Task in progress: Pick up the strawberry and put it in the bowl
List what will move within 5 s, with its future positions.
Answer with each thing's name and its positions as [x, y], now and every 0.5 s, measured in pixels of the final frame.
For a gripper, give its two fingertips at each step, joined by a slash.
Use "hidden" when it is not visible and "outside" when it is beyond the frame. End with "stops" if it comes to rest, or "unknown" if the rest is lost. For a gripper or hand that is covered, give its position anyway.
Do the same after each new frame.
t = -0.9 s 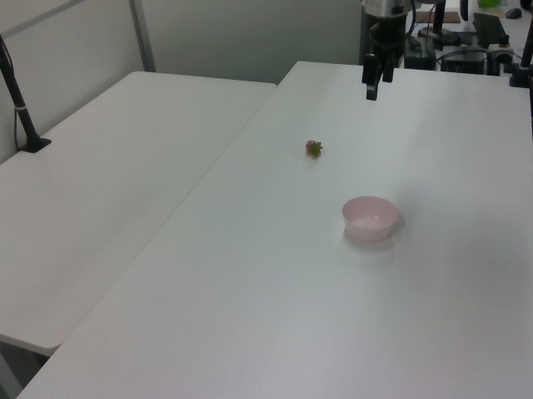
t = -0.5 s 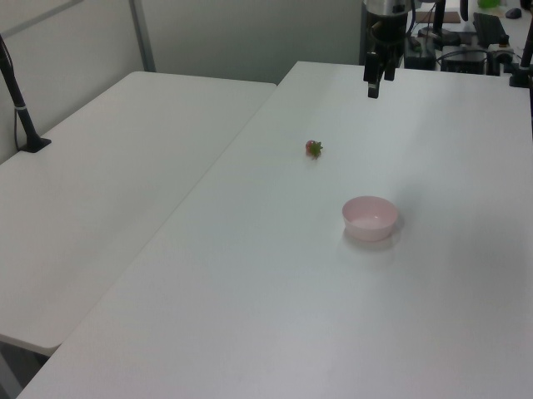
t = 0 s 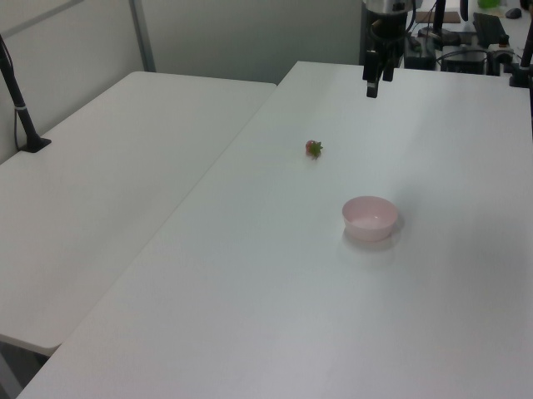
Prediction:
red strawberry: [313, 149] [313, 149] [313, 149] [313, 149] [313, 149] [311, 148] [310, 148] [307, 126] [331, 134] [364, 186] [364, 223]
gripper: [387, 82]/[373, 97] [357, 102]/[338, 114] [341, 120]/[313, 122] [337, 140]/[309, 140] [326, 140]/[299, 140] [320, 145]/[299, 146] [316, 145]/[302, 146] [308, 113]/[294, 113] [336, 129]/[321, 131] [368, 181]/[354, 187] [375, 187]/[346, 201]

